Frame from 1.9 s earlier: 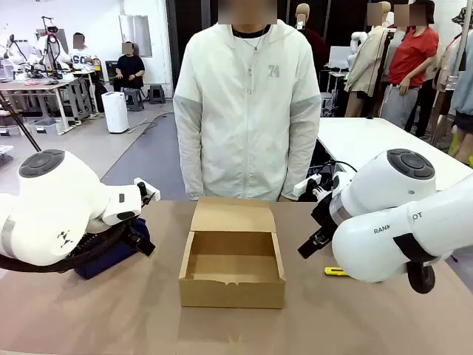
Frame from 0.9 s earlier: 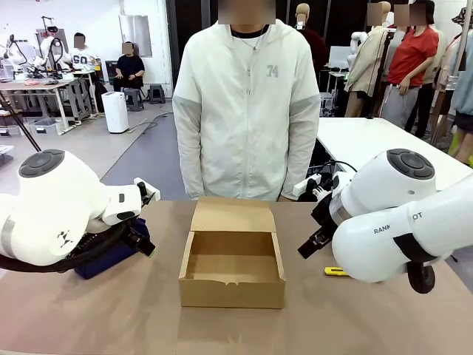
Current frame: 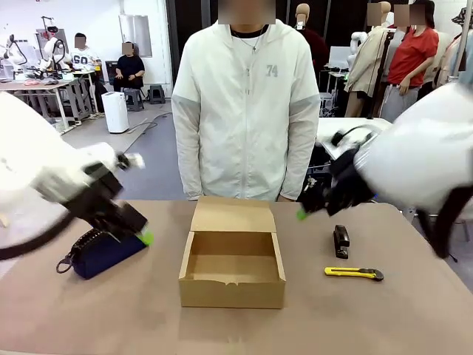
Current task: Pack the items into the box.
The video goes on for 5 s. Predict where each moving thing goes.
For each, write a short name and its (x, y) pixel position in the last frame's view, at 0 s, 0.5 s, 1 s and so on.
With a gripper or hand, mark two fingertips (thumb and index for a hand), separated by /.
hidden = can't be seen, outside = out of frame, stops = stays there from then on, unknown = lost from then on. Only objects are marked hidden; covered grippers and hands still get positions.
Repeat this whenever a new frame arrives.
hand on the right: (277, 207)/(281, 215) (277, 206)/(281, 214) (278, 202)/(282, 211) (300, 188)/(310, 197) (308, 203)/(332, 214) (305, 203)/(330, 213) (305, 203)/(330, 213) (306, 201)/(330, 212) (297, 202)/(314, 212) (288, 202)/(299, 212) (279, 203)/(283, 212)
robot's left gripper: (153, 242)/(128, 238) (24, 155)/(16, 187) outside outside stops
robot's right gripper: (327, 216)/(299, 219) (410, 166)/(394, 137) outside outside outside outside (402, 194)/(369, 180) (409, 201)/(374, 194) (384, 207)/(352, 205) (360, 231)/(332, 230) (357, 239)/(329, 237)

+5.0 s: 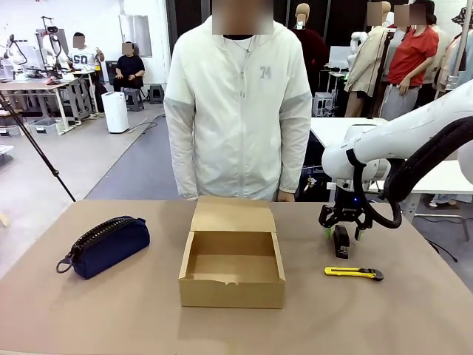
black stapler: (341, 241) (343, 239) (344, 237) (348, 224) (378, 197) (369, 202) (299, 206) (250, 223) (251, 224) (233, 256) (229, 266)
robot's right gripper: (357, 239)/(329, 237) (352, 242)/(334, 241) (348, 242)/(338, 242) (350, 227)/(341, 226) (378, 194)/(367, 195) (370, 200)/(360, 201) (291, 204)/(284, 207) (254, 222)/(251, 229) (253, 223)/(251, 230) (235, 253)/(233, 260) (231, 268)/(230, 274)

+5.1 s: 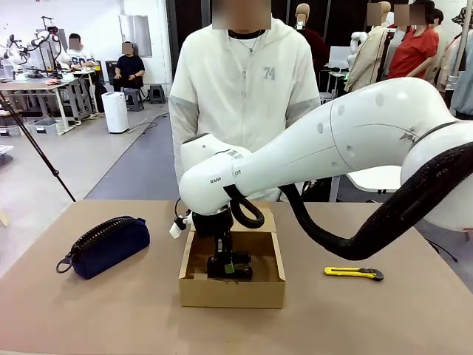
hand on the right: outside outside outside outside outside outside (274, 184)/(275, 189) (291, 203)/(304, 214) (304, 218)/(329, 233) (306, 216)/(332, 231) (303, 209)/(325, 225)
robot's right gripper: (232, 265)/(230, 273) (231, 253)/(229, 271) (245, 212)/(237, 233) (311, 195)/(290, 192) (418, 205)/(419, 170) (424, 210)/(430, 175) (425, 206)/(430, 171) (425, 206)/(431, 171) (426, 206)/(431, 171) (411, 221)/(399, 191) (384, 241)/(348, 232)

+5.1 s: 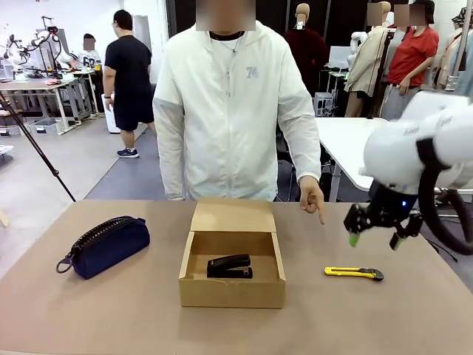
hand on the right: (302, 208)/(323, 224) (293, 208)/(307, 220) (284, 207)/(290, 217) (280, 207)/(284, 215) stops
robot's right gripper: (391, 248)/(353, 244) (396, 256)/(359, 254) (388, 262)/(361, 272) (360, 258)/(362, 284) (352, 254)/(357, 281) (351, 252)/(359, 278) (351, 255)/(363, 279) (347, 259)/(357, 281) (347, 262)/(354, 277) (349, 265)/(352, 271) (349, 265)/(351, 271)

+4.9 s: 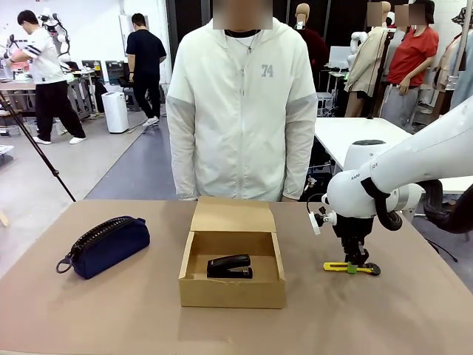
yellow utility knife: (352, 268) (354, 258) (364, 249) (374, 240) (319, 247) (265, 254) (233, 259) (232, 265) (228, 278) stops
robot's right gripper: (349, 265)/(351, 271) (351, 256)/(353, 262) (377, 234)/(380, 239) (370, 238)/(373, 243) (301, 215)/(304, 221) (232, 236)/(234, 241) (231, 261)/(232, 267) (233, 254)/(236, 265) (230, 246)/(235, 266) (243, 224)/(249, 243) (325, 200)/(325, 207)

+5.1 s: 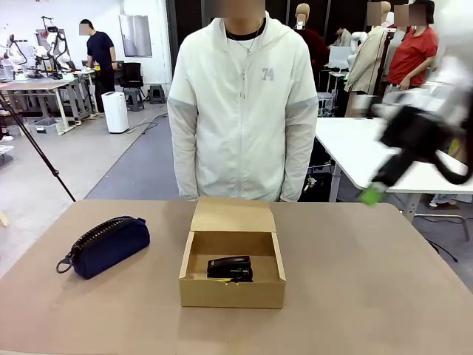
hand on the left: outside outside outside (192, 172)/(180, 182) (164, 186)/(133, 201) (162, 189)/(131, 203) (160, 188)/(130, 202) (163, 188)/(140, 200) (182, 192)/(178, 197) outside outside
robot's left gripper: outside outside outside outside outside outside (4, 180)/outside (76, 206)/(33, 206) (87, 208)/(46, 204) (93, 211)/(53, 208) (117, 215)/(82, 216)
robot's right gripper: (353, 202)/(356, 204) (454, 225)/(468, 205) (448, 224)/(461, 206) (452, 224)/(465, 206) stops

